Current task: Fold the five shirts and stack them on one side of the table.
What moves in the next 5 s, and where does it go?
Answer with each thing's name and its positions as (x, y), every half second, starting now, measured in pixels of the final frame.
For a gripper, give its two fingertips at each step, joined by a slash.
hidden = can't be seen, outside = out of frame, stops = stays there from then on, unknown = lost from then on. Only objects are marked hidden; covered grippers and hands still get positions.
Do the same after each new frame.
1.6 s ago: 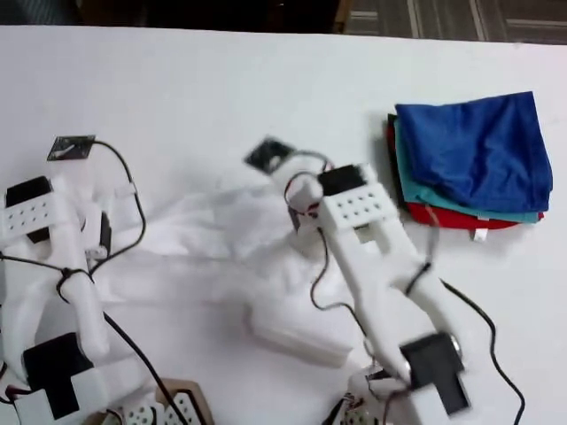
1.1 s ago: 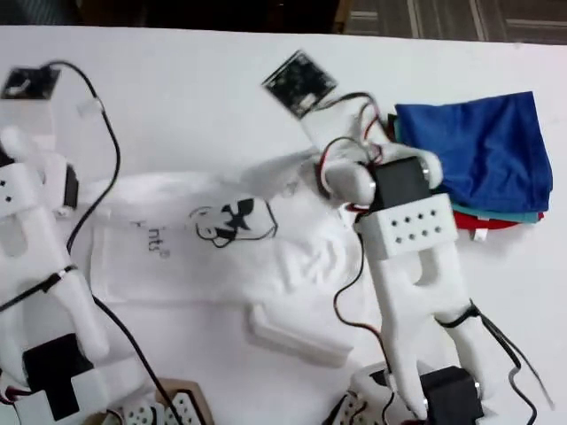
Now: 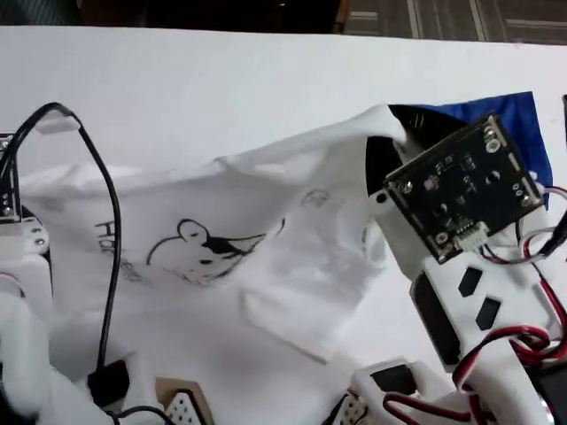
white shirt with bear print: (221, 229) (231, 248) (242, 266) (246, 271) (248, 272) (245, 259) (228, 200) (228, 191) (228, 208) (228, 225) (229, 237)
left gripper: (14, 200)/(20, 204) (17, 217)/(23, 220) (21, 235)/(26, 236) (18, 238)/(24, 237) (14, 237)/(22, 235) (19, 216)/(28, 213) (58, 128)/(64, 126) (70, 106)/(75, 105) (74, 141)/(79, 140) (79, 176)/(83, 176) (82, 218)/(87, 219)
right gripper: (381, 113)/(389, 106) (410, 144)/(419, 137) (440, 175)/(449, 167) (458, 187)/(469, 181) (474, 196)/(486, 189) (455, 177)/(467, 171) (325, 73)/(331, 69) (313, 71)/(319, 68) (317, 107)/(322, 104) (320, 144)/(325, 141) (328, 199)/(333, 197)

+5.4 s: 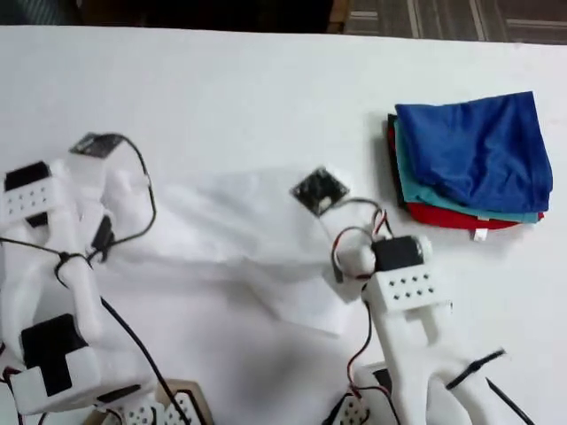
white shirt with bear print: (232, 237) (235, 237) (233, 236) (232, 239) (230, 239) (233, 234) (236, 229) (234, 226) (230, 224) stops
left gripper: (100, 259)/(105, 261) (105, 264)/(109, 265) (92, 267)/(113, 264) (85, 216)/(102, 216) (113, 198)/(129, 200) (115, 195)/(127, 197) (117, 192)/(125, 193) (108, 197)/(113, 198) (94, 201)/(100, 202) (92, 208)/(103, 209) (105, 252)/(122, 253)
right gripper: (338, 278)/(344, 275) (338, 298)/(343, 296) (339, 294)/(346, 290) (341, 245)/(358, 233) (283, 206)/(302, 194) (285, 192)/(299, 183) (287, 178)/(297, 172) (290, 173)/(296, 170) (294, 168)/(299, 165) (292, 151)/(304, 145) (287, 142)/(306, 134)

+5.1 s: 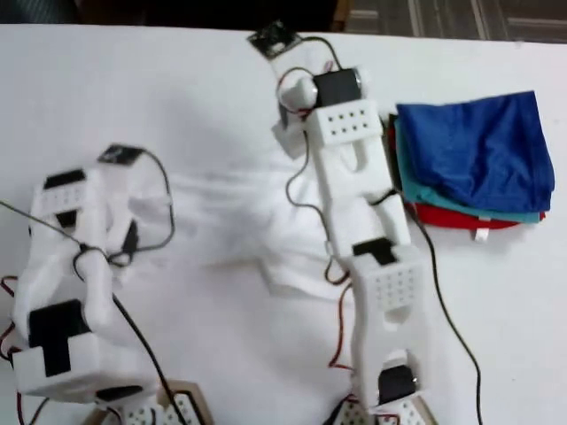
left gripper: (110, 265)/(127, 266) (97, 270)/(113, 271) (96, 273)/(103, 274) (97, 266)/(104, 268) (99, 260)/(105, 261) (101, 253)/(106, 255) (90, 257)/(104, 262) (76, 248)/(94, 255) (99, 255)/(111, 259) (123, 262)/(129, 264) (123, 262)/(129, 264)
right gripper: (286, 142)/(306, 133) (298, 202)/(316, 191) (315, 230)/(324, 224) (315, 230)/(324, 225) (316, 230)/(323, 225) (316, 229)/(322, 226) (316, 229)/(322, 226) (317, 230)/(323, 226) (320, 235)/(328, 230) (323, 240)/(332, 234) (273, 263)/(295, 248)

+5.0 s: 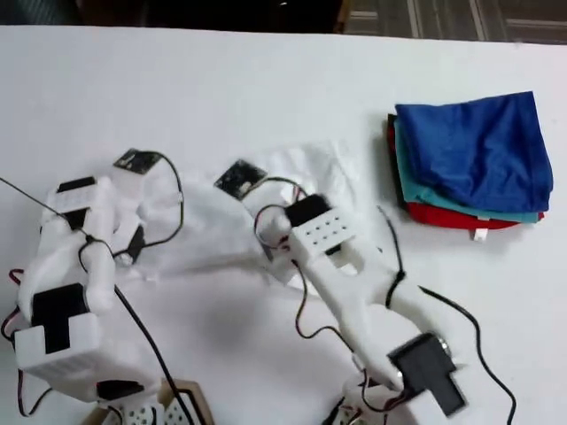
right gripper: (273, 263)/(295, 248) (269, 268)/(289, 254) (271, 255)/(280, 249) (271, 251)/(278, 247) (271, 250)/(277, 246) (271, 249)/(277, 245) (272, 248)/(278, 243) (272, 248)/(280, 243) (270, 251)/(284, 243) (320, 224)/(326, 220) (325, 178)/(331, 175)

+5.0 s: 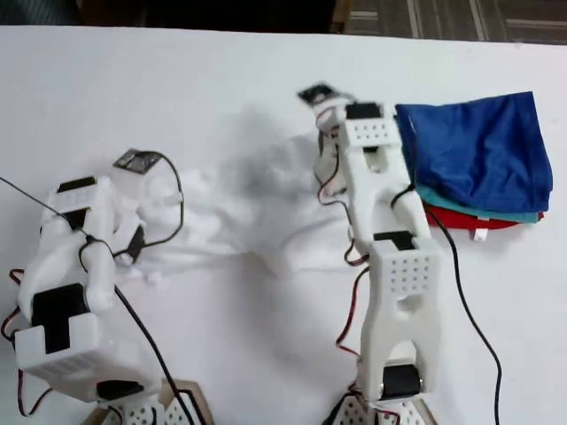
right gripper: (325, 178)/(331, 175) (317, 173)/(331, 166) (326, 200)/(339, 193) (337, 226)/(348, 219) (318, 246)/(331, 238) (319, 247)/(331, 239) (321, 255)/(329, 251) (335, 247)/(343, 242) (331, 246)/(341, 240) (314, 239)/(328, 230) (309, 249)/(320, 242)

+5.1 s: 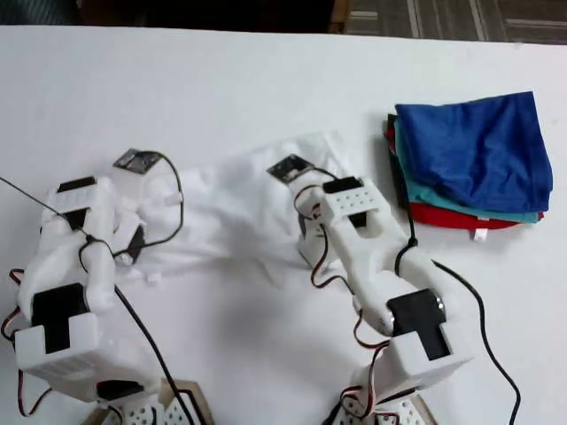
white shirt with bear print: (233, 214) (232, 216) (232, 215) (232, 215) (231, 212) (228, 203) (226, 196) (225, 194) (224, 194) stops
right gripper: (308, 252)/(318, 246) (295, 281)/(306, 277) (300, 253)/(319, 248) (291, 273)/(309, 268) (287, 261)/(296, 258) (291, 221)/(297, 218) (291, 184)/(298, 181) (285, 167)/(293, 163) (280, 173)/(287, 170) (267, 174)/(274, 170) (253, 168)/(260, 164)

